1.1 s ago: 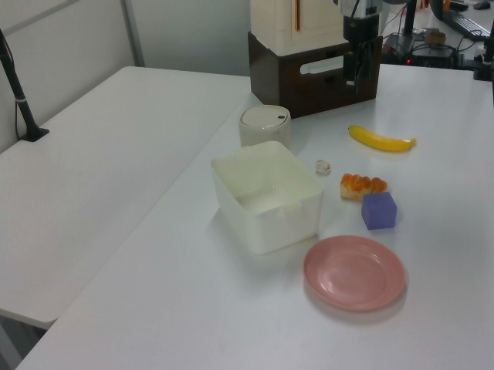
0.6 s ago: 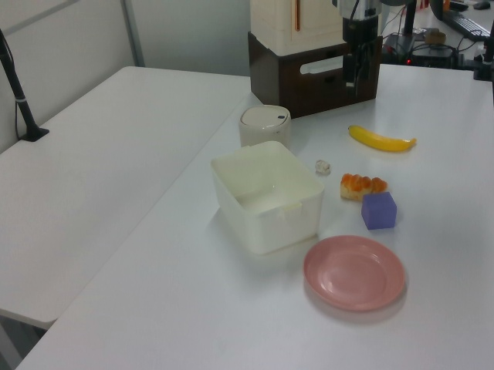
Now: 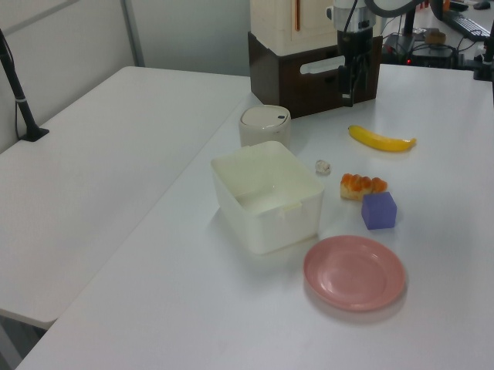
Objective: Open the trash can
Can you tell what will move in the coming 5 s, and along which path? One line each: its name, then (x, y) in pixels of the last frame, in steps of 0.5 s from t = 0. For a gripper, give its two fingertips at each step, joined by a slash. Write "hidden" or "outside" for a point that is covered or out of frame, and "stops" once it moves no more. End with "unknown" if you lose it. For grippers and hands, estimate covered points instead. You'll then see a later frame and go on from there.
gripper: (361, 88)/(348, 105) (355, 93)/(343, 109) (353, 95)/(341, 109) (346, 97)/(339, 106) (318, 86)/(317, 88) (289, 88)/(288, 89) (278, 107)/(277, 108) (277, 116)/(276, 117) (301, 96)/(299, 97) (339, 81)/(328, 94) (348, 80)/(335, 96)

